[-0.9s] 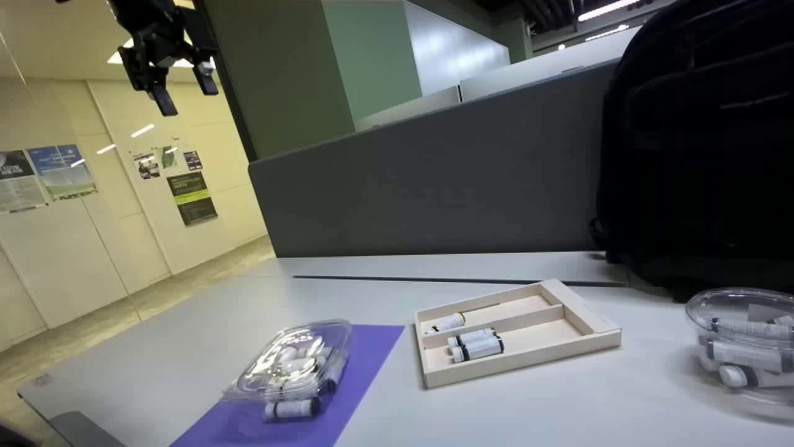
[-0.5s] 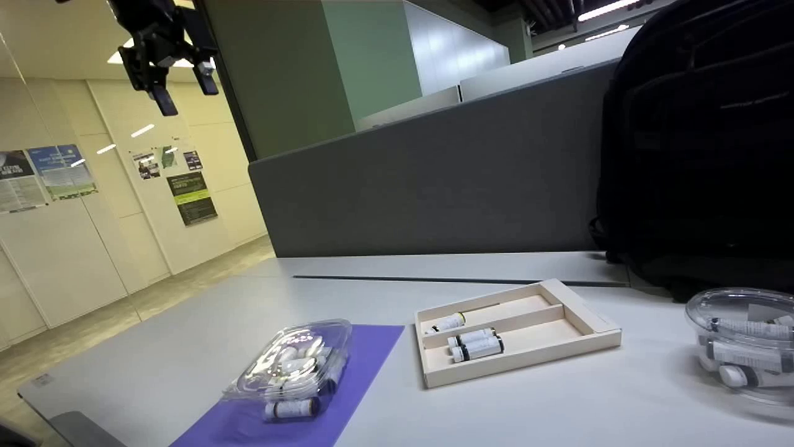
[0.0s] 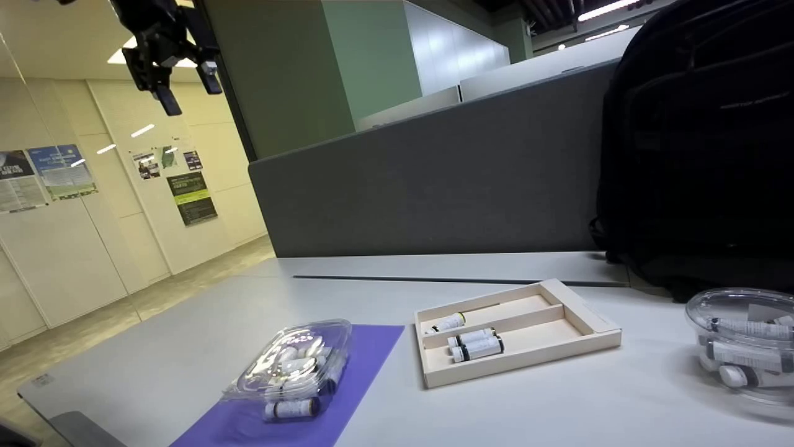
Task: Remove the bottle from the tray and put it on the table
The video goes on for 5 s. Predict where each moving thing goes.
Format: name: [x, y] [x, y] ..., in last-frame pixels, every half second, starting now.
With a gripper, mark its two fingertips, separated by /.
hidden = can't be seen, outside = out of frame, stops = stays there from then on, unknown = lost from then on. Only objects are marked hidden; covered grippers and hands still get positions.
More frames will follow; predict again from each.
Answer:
gripper: [216, 92]/[178, 112] [287, 130]/[253, 147] [349, 213]/[315, 217] [359, 232]/[325, 232] [423, 296]/[388, 286] [482, 342]/[444, 321] [481, 343]/[446, 321] [492, 354]/[452, 335] [507, 344]/[461, 334] [508, 336]/[456, 336] [510, 328]/[457, 338]

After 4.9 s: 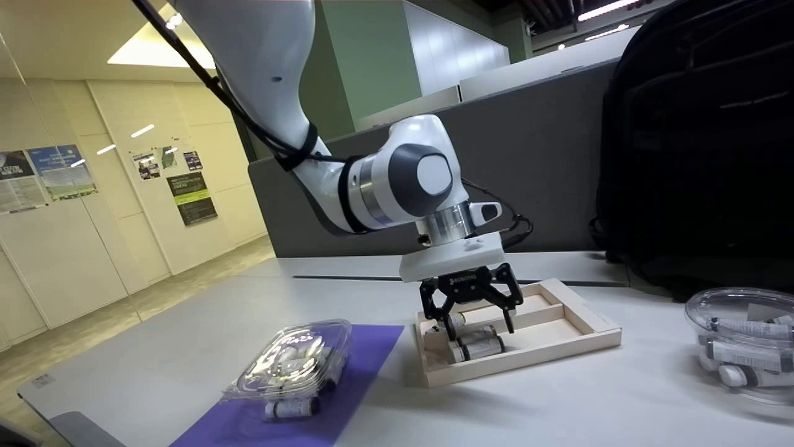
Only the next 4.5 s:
wooden tray: [510, 332] [510, 332] [510, 332] [503, 328] [497, 324] stops
small white-labelled bottle: [471, 338] [471, 338] [471, 338] [474, 337] [477, 336] [478, 339] [474, 352] [471, 364] [466, 377] [460, 390]
small white-labelled bottle: [476, 350] [476, 350] [473, 351] [467, 351] [461, 350] [457, 350] hidden hidden hidden hidden
gripper: [510, 330]/[457, 338] [510, 329]/[457, 340] [500, 343]/[448, 344] [499, 351]/[448, 346] [492, 350]/[464, 347] [493, 341]/[477, 340] [490, 324]/[474, 323] [482, 364]/[466, 359] [476, 399]/[460, 392] [480, 409]/[445, 389]

